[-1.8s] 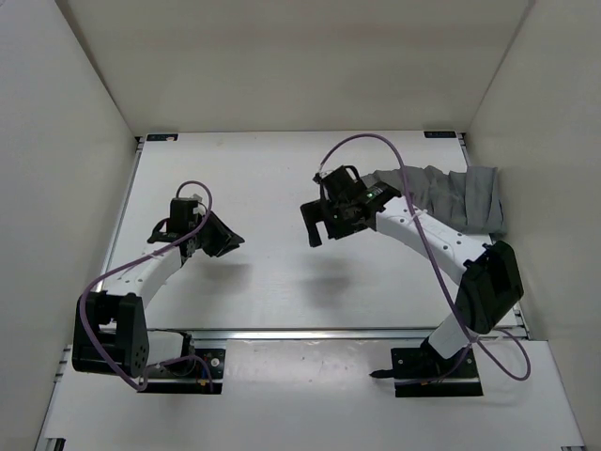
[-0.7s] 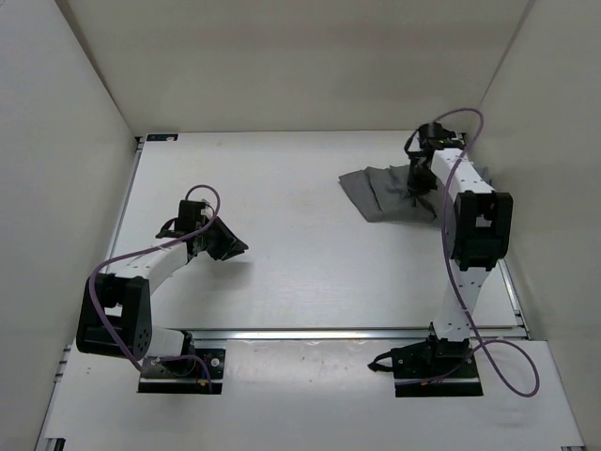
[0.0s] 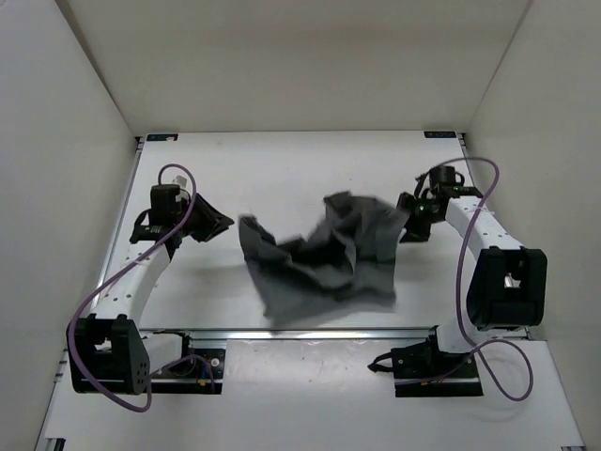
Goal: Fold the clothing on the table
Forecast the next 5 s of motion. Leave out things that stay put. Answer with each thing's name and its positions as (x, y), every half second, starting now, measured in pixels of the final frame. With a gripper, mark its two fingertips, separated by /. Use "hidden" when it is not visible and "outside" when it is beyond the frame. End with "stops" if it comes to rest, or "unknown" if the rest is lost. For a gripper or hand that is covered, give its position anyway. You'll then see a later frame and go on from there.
grey pleated skirt: (325, 261) (330, 273) (331, 273) (331, 273) (331, 270) (328, 246) (310, 224) (319, 229) (318, 242) (318, 258) (323, 248)
robot's left gripper: (228, 226)/(232, 221) (259, 282)/(269, 277) (251, 307)/(261, 304) (258, 324)/(270, 321) (274, 333)/(276, 333) (278, 248)/(278, 248) (250, 241)/(250, 241) (254, 147)/(254, 147) (258, 242)/(258, 242) (256, 301)/(256, 301) (252, 237)/(259, 232)
robot's right gripper: (386, 232)/(401, 239) (384, 256)/(405, 261) (382, 289)/(404, 293) (378, 292)/(400, 295) (379, 300)/(389, 301) (373, 250)/(376, 251) (374, 237)/(377, 238) (370, 142)/(374, 143) (372, 228)/(375, 230) (372, 304)/(375, 306) (375, 230)/(379, 232)

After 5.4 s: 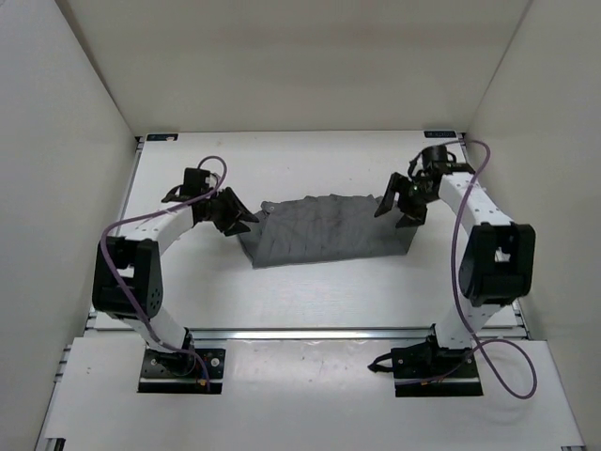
grey pleated skirt: (327, 229) (321, 230) (316, 231) (310, 232) (302, 233) (304, 231) (308, 229) (297, 237) (324, 235) (339, 234) (339, 235)
robot's left gripper: (249, 228)/(257, 220) (246, 262)/(257, 255) (267, 257)/(267, 257) (270, 257)/(270, 257) (268, 258)/(268, 258) (234, 235)/(241, 228) (218, 225)/(224, 218) (214, 220)/(220, 214) (254, 260)/(261, 256) (294, 255)/(303, 249) (310, 256)/(310, 256)
robot's right gripper: (378, 215)/(399, 225) (393, 241)/(411, 253) (414, 241)/(417, 242) (305, 227)/(308, 227) (276, 251)/(279, 251) (290, 252)/(293, 252) (296, 248)/(299, 247) (272, 259)/(274, 258) (322, 259)/(325, 259) (324, 259)/(327, 259) (321, 252)/(324, 252)

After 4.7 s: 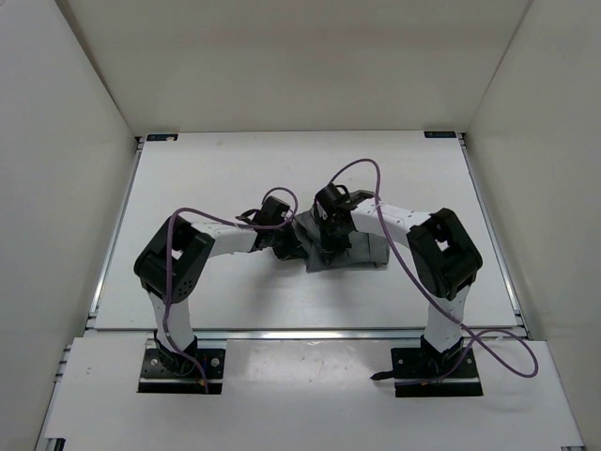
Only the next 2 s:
robot's left gripper: (306, 256)/(306, 256) (310, 256)/(310, 256) (308, 256)/(308, 256) (287, 261)/(292, 257) (225, 230)/(230, 223)
robot's right gripper: (324, 259)/(327, 259) (310, 239)/(313, 239) (310, 264)/(313, 264) (304, 266)/(310, 266) (286, 275)/(306, 269)

